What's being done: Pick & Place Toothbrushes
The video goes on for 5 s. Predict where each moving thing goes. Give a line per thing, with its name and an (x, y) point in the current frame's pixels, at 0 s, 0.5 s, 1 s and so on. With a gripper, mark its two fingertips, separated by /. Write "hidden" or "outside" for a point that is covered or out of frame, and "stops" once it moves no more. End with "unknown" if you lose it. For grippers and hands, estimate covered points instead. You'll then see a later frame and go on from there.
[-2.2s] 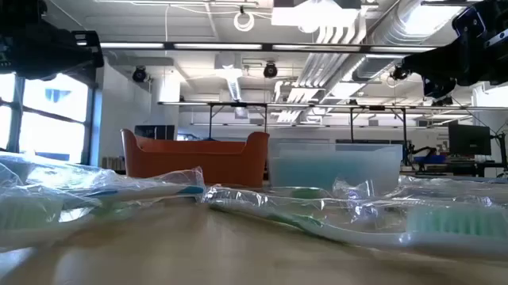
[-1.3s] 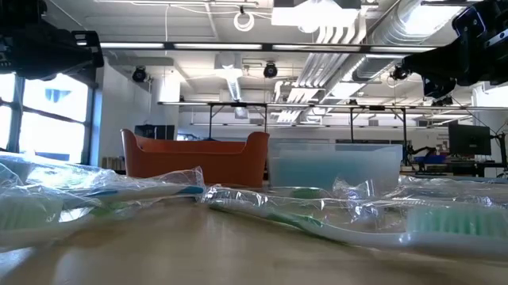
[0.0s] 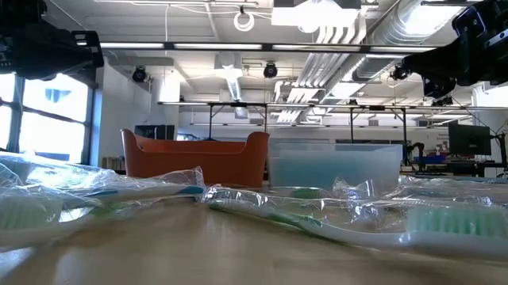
robot's left gripper: (87, 63)/(86, 63) (87, 63)/(86, 63) (87, 63)/(86, 63) (87, 63)/(86, 63) (87, 63)/(86, 63) (87, 63)/(86, 63) (87, 63)/(86, 63) (87, 63)/(86, 63) (89, 53)/(88, 53) (91, 46)/(90, 45) (93, 46)/(92, 45)

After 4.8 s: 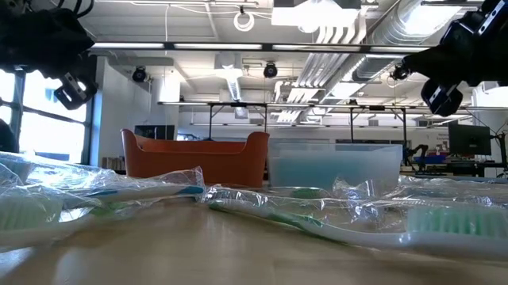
robot's left gripper: (91, 45)/(90, 44) (93, 46)/(92, 44) (93, 46)/(93, 44) (94, 46)/(93, 44) (102, 49)/(102, 48) (109, 25)/(108, 23) (120, 28)/(119, 27) (121, 30)/(121, 29) (122, 31)/(121, 29) (122, 32)/(121, 30) (121, 36)/(121, 34)
robot's right gripper: (404, 64)/(404, 64) (404, 61)/(403, 61) (403, 61)/(403, 61) (403, 61)/(403, 61) (403, 61)/(403, 61) (402, 46)/(402, 46) (397, 35)/(397, 35) (381, 33)/(381, 33) (368, 23)/(368, 23) (364, 40)/(364, 40) (363, 76)/(363, 76)

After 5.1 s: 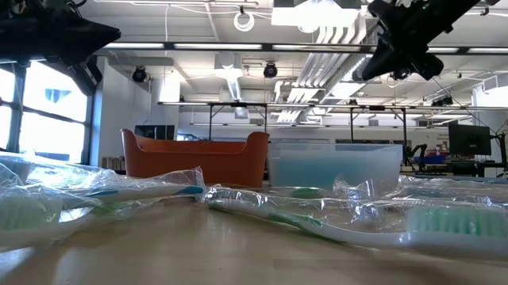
robot's left gripper: (121, 36)/(121, 34) (124, 38)/(124, 37) (125, 39)/(124, 38) (125, 39)/(124, 37) (126, 46)/(126, 44) (130, 61)/(130, 60) (130, 62)/(130, 61) stops
robot's right gripper: (362, 79)/(362, 79) (365, 108)/(365, 108) (375, 121)/(375, 121) (364, 114)/(364, 114) (363, 114)/(363, 114) (361, 110)/(361, 110) (367, 97)/(367, 97) (377, 131)/(377, 131) (383, 135)/(388, 135) (387, 137)/(397, 136) (394, 165)/(404, 163)

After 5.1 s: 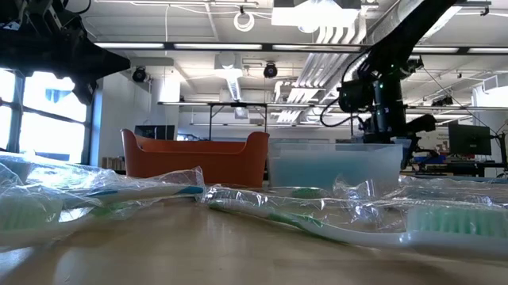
plastic-wrapped toothbrush: (441, 184) (441, 184) (441, 184) (441, 184) (441, 184) (441, 184) (441, 184) (441, 184) (441, 184) (441, 178) (428, 163)
robot's right gripper: (396, 170)/(405, 167) (396, 171)/(406, 169) (394, 171)/(404, 170) (395, 176)/(404, 174) (395, 176)/(404, 174) (395, 177)/(405, 175) (399, 177)/(403, 176) (401, 176)/(401, 176) (403, 176)/(403, 176) (399, 170)/(399, 170) (387, 146)/(388, 146)

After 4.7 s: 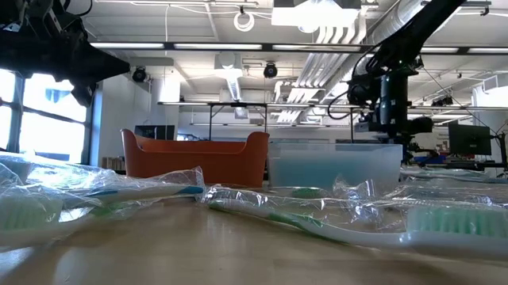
plastic-wrapped toothbrush: (441, 174) (420, 155) (399, 141) (375, 124) (348, 91) (323, 61) (312, 56) (310, 86) (308, 115) (307, 138) (310, 144)
robot's right gripper: (394, 162)/(394, 162) (379, 134)/(379, 134) (365, 118)/(365, 118) (344, 99)/(344, 99) (325, 56)/(325, 56) (308, 25)/(308, 25) (298, 16)/(299, 16) (287, 50)/(287, 50) (280, 84)/(280, 84) (277, 112)/(277, 112) (279, 117)/(279, 117)

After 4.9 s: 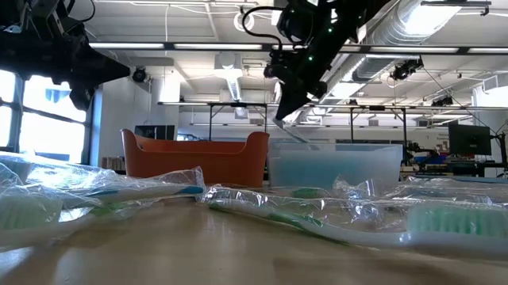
robot's right gripper: (279, 117)/(279, 117) (280, 118)/(283, 118) (281, 81)/(284, 83) (289, 57)/(292, 59) (300, 51)/(303, 53) (320, 42)/(323, 44) (344, 45)/(347, 47) (367, 58)/(370, 60) (392, 66)/(396, 68) (397, 67)/(402, 69) (399, 88)/(404, 88)

